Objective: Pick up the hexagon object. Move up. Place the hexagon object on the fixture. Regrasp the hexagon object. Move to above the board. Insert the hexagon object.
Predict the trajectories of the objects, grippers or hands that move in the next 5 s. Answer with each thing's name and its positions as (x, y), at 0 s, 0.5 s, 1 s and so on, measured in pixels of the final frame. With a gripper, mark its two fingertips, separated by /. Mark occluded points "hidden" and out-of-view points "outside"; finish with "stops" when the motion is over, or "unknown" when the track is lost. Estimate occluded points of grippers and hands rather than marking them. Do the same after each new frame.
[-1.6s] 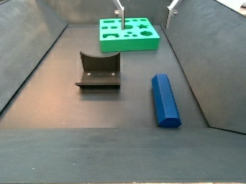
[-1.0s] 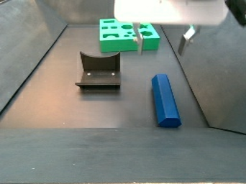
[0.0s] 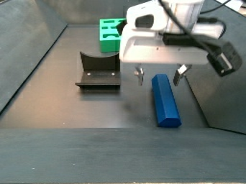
blue hexagonal peg: (166, 100) (165, 100) (163, 100) (164, 100) (166, 96) (170, 83) (174, 64) (178, 44) (160, 32) (142, 20) (126, 17)
gripper: (142, 84)/(172, 85) (142, 94)/(170, 95) (150, 94)/(163, 94) (151, 94)/(164, 94) (151, 91)/(164, 91) (153, 78)/(167, 78) (156, 62)/(171, 62) (160, 40)/(177, 41) (147, 27)/(163, 28) (130, 21)/(145, 21) (118, 17)/(133, 18)

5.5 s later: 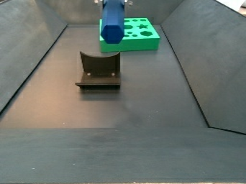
blue hexagonal peg: (113, 18) (104, 21) (101, 22) (102, 27) (102, 38) (102, 49) (101, 56) stops
gripper: (106, 15)/(120, 16) (96, 13)/(110, 14) (94, 11)/(108, 11) (94, 10)/(108, 10) (96, 31)/(108, 31) (96, 45)/(108, 45) (88, 44)/(115, 44) (85, 22)/(114, 23) (80, 2)/(111, 2) outside outside

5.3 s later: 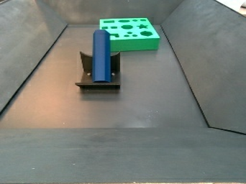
blue hexagonal peg: (101, 56) (101, 56) (101, 56) (101, 56) (101, 56) (101, 56) (101, 56) (100, 56) (107, 35) (112, 11) (113, 0)
gripper: outside outside outside outside outside (82, 14)/(114, 11) (85, 36)/(113, 34) (92, 49)/(109, 48) (100, 29)/(112, 27) (102, 3)/(115, 2) outside

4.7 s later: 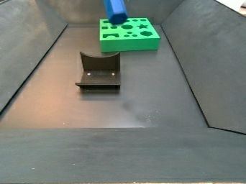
blue hexagonal peg: (114, 2) (113, 0) hidden hidden hidden (143, 0) (145, 0) (146, 7) (147, 13) (148, 15) (146, 17)
gripper: outside outside outside outside outside outside outside outside (140, 1)/(150, 1) (142, 2)/(152, 2) (140, 6)/(150, 6)

